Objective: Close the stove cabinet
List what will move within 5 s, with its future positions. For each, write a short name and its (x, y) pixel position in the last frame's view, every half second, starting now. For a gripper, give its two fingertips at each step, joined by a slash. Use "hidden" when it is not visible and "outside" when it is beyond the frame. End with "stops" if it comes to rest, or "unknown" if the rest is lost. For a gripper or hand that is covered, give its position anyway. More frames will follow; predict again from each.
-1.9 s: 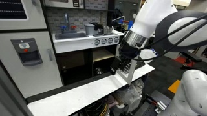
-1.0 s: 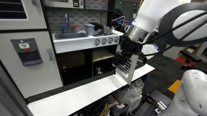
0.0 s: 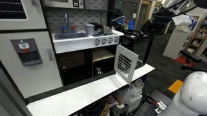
grey toy oven door with slatted window: (125, 63) (125, 63) (125, 63) (125, 63) (125, 63) (125, 63) (125, 63) (125, 63) (124, 64) (120, 64) (117, 64)
black two-finger robot gripper: (140, 38)/(149, 38) (149, 39)/(160, 41) (155, 40)/(166, 42) (155, 42)/(165, 43) (154, 44)/(165, 45) (150, 47)/(160, 50) (144, 50)/(154, 53) (138, 52)/(146, 55) (131, 53)/(139, 58) (124, 56)/(130, 61) (119, 57)/(122, 63)

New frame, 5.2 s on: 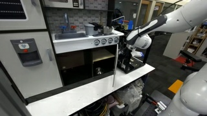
grey toy oven door with slatted window: (115, 64) (113, 64) (112, 63) (111, 63) (108, 62) (106, 61) (104, 60) stops
black two-finger robot gripper: (117, 58)/(120, 64) (113, 58)/(114, 64) (112, 58)/(112, 63) (112, 57)/(112, 62) (111, 56)/(111, 61) (111, 54)/(111, 59) (111, 55)/(111, 59) (113, 61)/(114, 66) (115, 68)/(117, 73) (121, 63)/(124, 67) (128, 50)/(135, 54)

